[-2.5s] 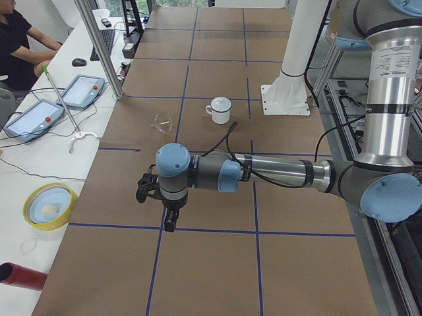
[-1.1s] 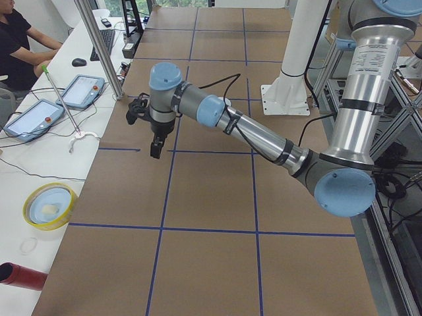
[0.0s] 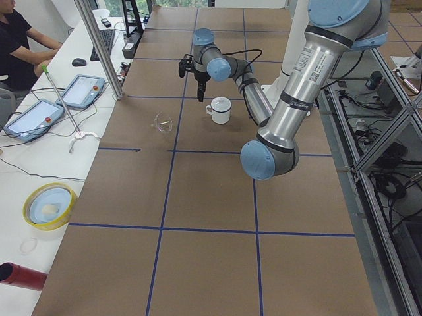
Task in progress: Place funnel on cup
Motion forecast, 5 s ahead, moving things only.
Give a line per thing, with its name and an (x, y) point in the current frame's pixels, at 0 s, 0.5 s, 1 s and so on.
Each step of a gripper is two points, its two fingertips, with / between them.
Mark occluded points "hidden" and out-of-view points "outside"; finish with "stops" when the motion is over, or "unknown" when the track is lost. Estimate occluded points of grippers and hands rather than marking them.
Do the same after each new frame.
white round lid: (221, 104) (221, 104) (221, 104) (221, 104) (221, 104) (221, 103) (219, 101) (214, 100) (212, 113) (210, 127) (208, 138)
robot's left gripper: (202, 102)/(204, 88) (211, 101)/(212, 89) (222, 104)/(222, 93) (223, 105)/(223, 96) (223, 104)/(223, 98) (223, 103)/(223, 99) (220, 99)/(220, 95) (216, 100)/(216, 95) (213, 125)/(214, 120) (211, 136)/(212, 131) (210, 138)/(211, 130)

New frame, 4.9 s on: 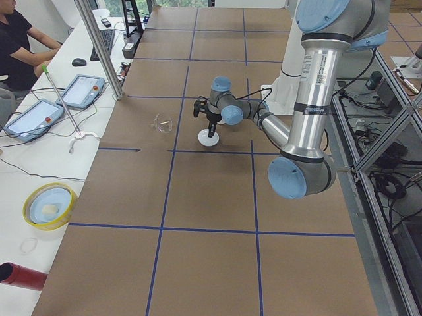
clear glass funnel: (163, 123) (163, 123) (163, 123) (163, 123) (163, 123) (164, 120) (166, 115) (169, 103) (186, 91) (200, 84) (210, 89)
robot's left gripper: (210, 137)/(211, 131) (208, 136)/(210, 123) (194, 121)/(193, 107) (180, 117)/(172, 104) (168, 120)/(159, 107) (165, 122)/(157, 111) (162, 116)/(161, 114) (166, 96)/(165, 95) (181, 81)/(180, 79) (200, 75)/(200, 74) (219, 84)/(219, 83)

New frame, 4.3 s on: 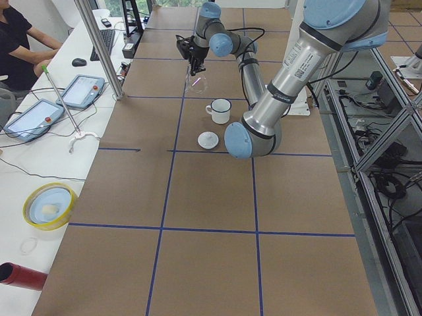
clear glass funnel: (196, 83) (207, 87) (217, 92) (222, 96) (221, 101) stops
robot's left gripper: (192, 76)/(192, 75) (214, 79)/(214, 79) (223, 90)/(222, 89) (223, 92)/(223, 91) (222, 94)/(222, 93) (222, 95)/(221, 88) (219, 91)/(219, 82) (195, 95)/(196, 82) (163, 125)/(169, 111) (148, 179)/(157, 161) (180, 221)/(186, 199)

